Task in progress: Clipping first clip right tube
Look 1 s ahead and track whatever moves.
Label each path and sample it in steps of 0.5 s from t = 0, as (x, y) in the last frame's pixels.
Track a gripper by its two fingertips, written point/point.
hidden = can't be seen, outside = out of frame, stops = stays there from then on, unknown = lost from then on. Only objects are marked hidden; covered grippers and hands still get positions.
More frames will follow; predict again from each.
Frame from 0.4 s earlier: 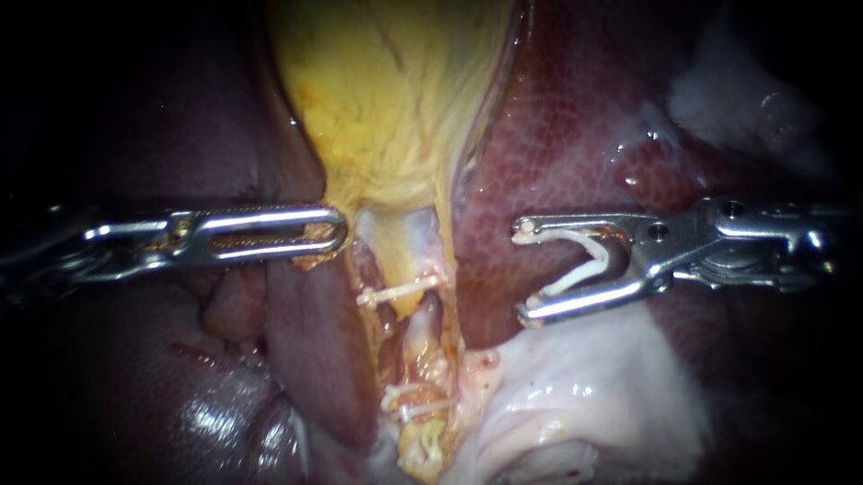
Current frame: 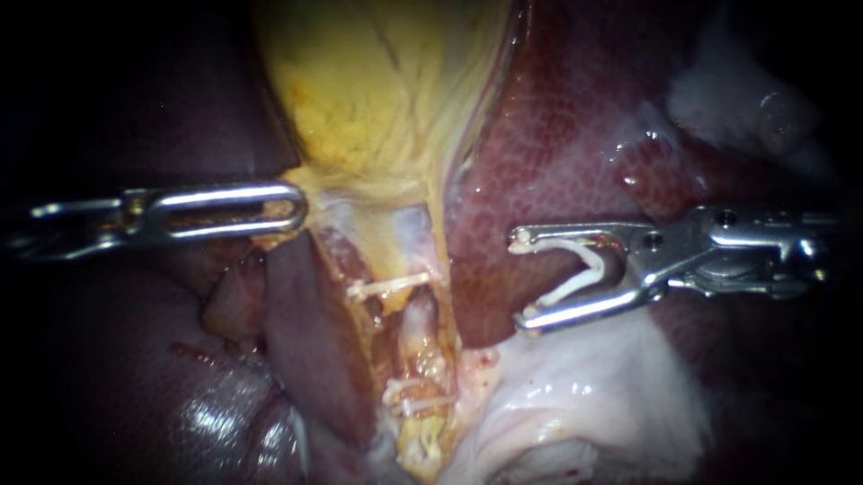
white surgical clip: (565, 273) (498, 317) (452, 322)
yellow gallbladder: (382, 104) (365, 97) (365, 97)
left gripper: (306, 203)/(302, 216) (262, 183)/(259, 195) (262, 185)/(259, 197)
right gripper: (511, 238)/(516, 325) (452, 288)/(456, 362) (409, 298)/(413, 364)

